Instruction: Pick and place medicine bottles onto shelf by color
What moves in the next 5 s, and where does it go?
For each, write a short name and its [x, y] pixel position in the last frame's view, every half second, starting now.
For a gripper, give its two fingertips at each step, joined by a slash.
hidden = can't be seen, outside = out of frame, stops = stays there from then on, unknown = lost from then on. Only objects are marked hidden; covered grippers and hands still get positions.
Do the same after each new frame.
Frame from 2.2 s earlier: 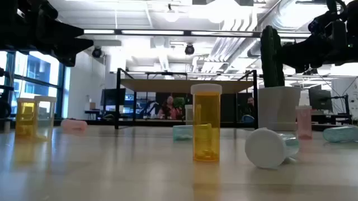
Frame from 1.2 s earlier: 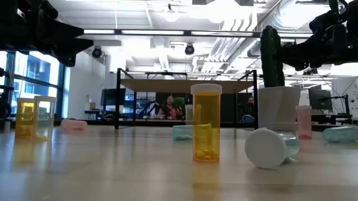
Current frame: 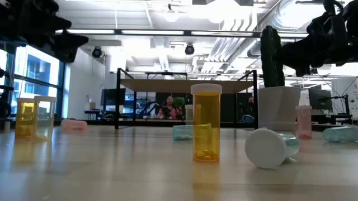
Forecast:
amber pill bottle: [25, 118] [25, 118] [25, 118] [25, 118] [25, 118] [25, 118] [25, 118] [26, 118] [28, 118] [53, 100] [102, 63]
robot's left gripper: [88, 40]/[73, 28] [94, 33]/[83, 18] [69, 54]/[57, 40] [56, 68]/[39, 56] [49, 81]/[30, 72] [46, 94]/[27, 89] [44, 106]/[25, 105] [42, 109]/[26, 108] [40, 109]/[30, 108] [51, 102]/[43, 101] [109, 53]/[106, 51]

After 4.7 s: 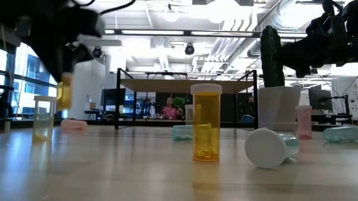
amber pill bottle: [65, 91] [127, 45] [143, 40] [145, 58] [145, 71] [145, 73] [145, 75] stops
robot's left gripper: [73, 84]/[67, 82] [125, 39]/[124, 38] [138, 35]/[140, 35] [141, 53]/[143, 52] [140, 66]/[142, 66] [140, 66]/[142, 66] [141, 68]/[143, 67] stops

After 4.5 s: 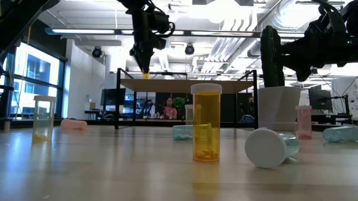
robot's left gripper: [142, 70]/[144, 70] [141, 69]/[143, 70] [141, 69]/[143, 70] [143, 56]/[146, 56] [149, 45]/[151, 42] [143, 50]/[145, 47] [139, 54]/[140, 49] [132, 57]/[129, 51] [130, 57]/[127, 52] stops
robot's right gripper: [275, 52]/[271, 60] [275, 52]/[271, 60] [275, 52]/[271, 60] [275, 52]/[271, 60] [275, 50]/[271, 58] [277, 27]/[273, 36] [265, 18]/[262, 27] [237, 40]/[235, 48] [214, 56]/[211, 61] [198, 84]/[196, 87] [190, 99]/[188, 101]

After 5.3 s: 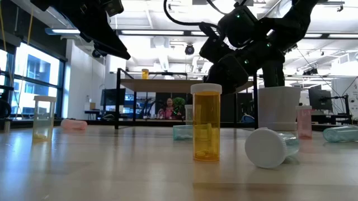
clear pill bottle: [190, 118] [190, 118] [190, 116] [181, 96] [169, 59] [169, 45] [172, 48] [173, 55] [171, 66] [169, 75] [169, 76]
robot's right gripper: [190, 102]/[188, 103] [189, 107]/[187, 107] [189, 107]/[188, 108] [180, 83]/[180, 85] [165, 43]/[166, 45] [172, 29]/[173, 30] [175, 30]/[177, 31] [169, 54]/[171, 56] [166, 66]/[168, 67] [166, 70]/[168, 71] [166, 70]/[169, 72]

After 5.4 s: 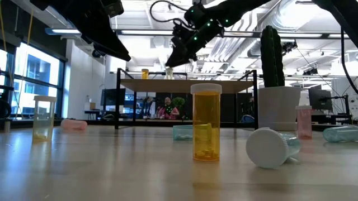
robot's left gripper: [130, 59]/[128, 55] [125, 64]/[123, 59] [99, 81]/[97, 77] [79, 90]/[80, 91] [83, 93]/[83, 93] [89, 84]/[89, 83] [79, 93]/[72, 95] [77, 104]/[70, 107] [77, 109]/[70, 112] [80, 110]/[72, 113] [80, 118]/[72, 122]
robot's right gripper: [166, 64]/[170, 66] [179, 43]/[182, 45] [188, 35]/[189, 40] [193, 36]/[195, 40] stops

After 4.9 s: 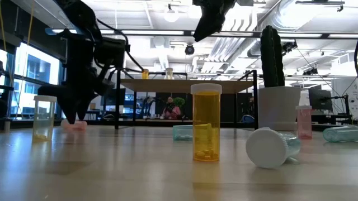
pink pill bottle: [74, 125] [73, 125] [72, 125] [83, 115] [114, 88] [145, 56] [175, 16] [177, 5] [178, 0] hidden hidden
robot's left gripper: [81, 116]/[73, 120] [81, 121]/[73, 125] [75, 125]/[71, 127] [82, 118]/[79, 120] [113, 96]/[114, 94] [156, 57]/[158, 49] [179, 21]/[180, 12] [183, 6]/outside outside stops
robot's right gripper: [195, 37]/[196, 41] [195, 37]/[196, 41] [195, 37]/[196, 41] [195, 37]/[196, 41] [203, 31]/[201, 35] [213, 13]/[204, 17] [207, 6]/[196, 4] outside outside [183, 5]/outside [180, 3]/outside

